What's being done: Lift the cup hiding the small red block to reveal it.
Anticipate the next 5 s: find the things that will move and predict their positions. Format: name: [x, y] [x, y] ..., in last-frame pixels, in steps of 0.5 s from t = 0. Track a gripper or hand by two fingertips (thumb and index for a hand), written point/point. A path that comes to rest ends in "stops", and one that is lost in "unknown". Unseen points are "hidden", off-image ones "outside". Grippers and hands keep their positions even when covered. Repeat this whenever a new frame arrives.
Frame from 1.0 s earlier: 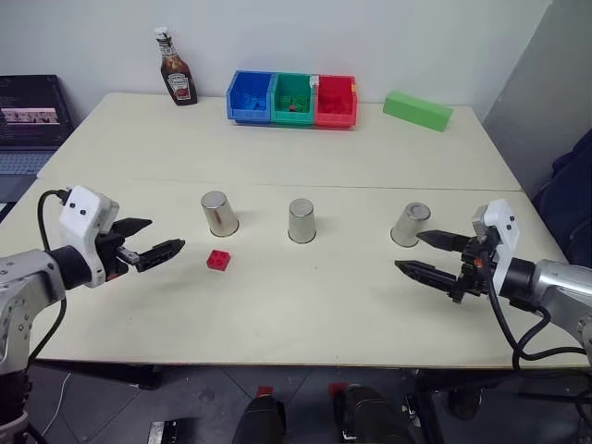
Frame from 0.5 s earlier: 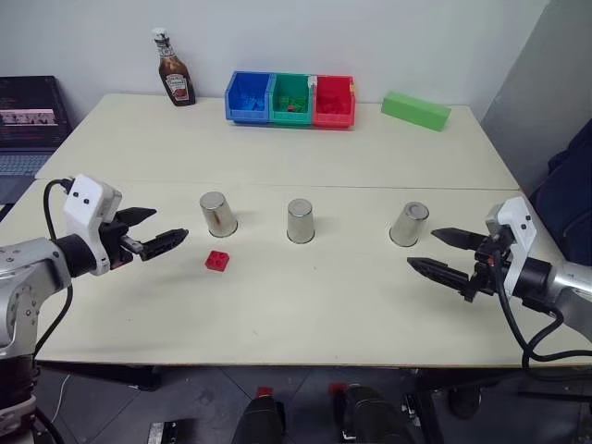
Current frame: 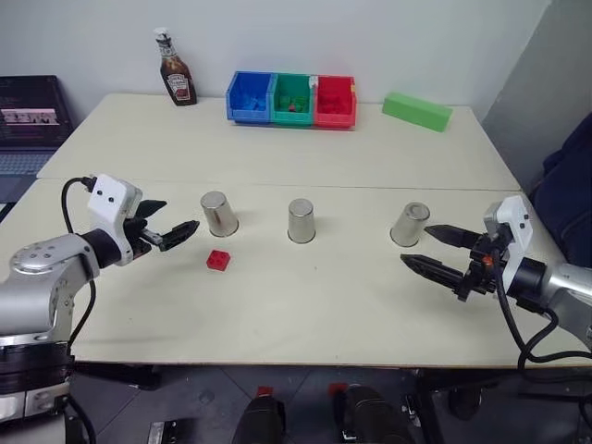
steel cup: [219, 214] [219, 214] [219, 214] [231, 249] [290, 231] [298, 219] [298, 219] [298, 219] [297, 216] [292, 201] [279, 225]
steel cup: [301, 221] [301, 221] [298, 223] hidden [246, 209] [217, 224] stops
small red block: [217, 260] [217, 260] [217, 260] hidden hidden hidden hidden hidden hidden [302, 228] [302, 228]
left gripper: [167, 203]/[200, 222] [173, 200]/[205, 220] [159, 256]/[191, 276] [140, 257]/[174, 274] [144, 249]/[177, 268] [154, 242]/[186, 262] [191, 229]/[221, 252] [268, 204]/[297, 227] [286, 198]/[315, 214] [280, 185]/[309, 195] [265, 206]/[295, 216]
right gripper: [424, 228]/[400, 255] [422, 228]/[398, 255] [430, 241]/[406, 268] [432, 241]/[409, 269] [430, 241]/[408, 270] [431, 241]/[407, 268] [425, 240]/[401, 269] [408, 239]/[386, 269] [408, 235]/[382, 263] [413, 235]/[384, 261] [413, 237]/[386, 263]
hand on the left: outside [465, 153]/[458, 146] [211, 209]/[195, 221] [219, 238]/[204, 251] [280, 218]/[271, 230] [316, 178]/[305, 182] [433, 49]/[418, 89] outside outside outside outside
hand on the right: outside outside [316, 236]/[283, 230] outside [263, 212]/[235, 207] [255, 216]/[218, 191] outside outside outside outside outside

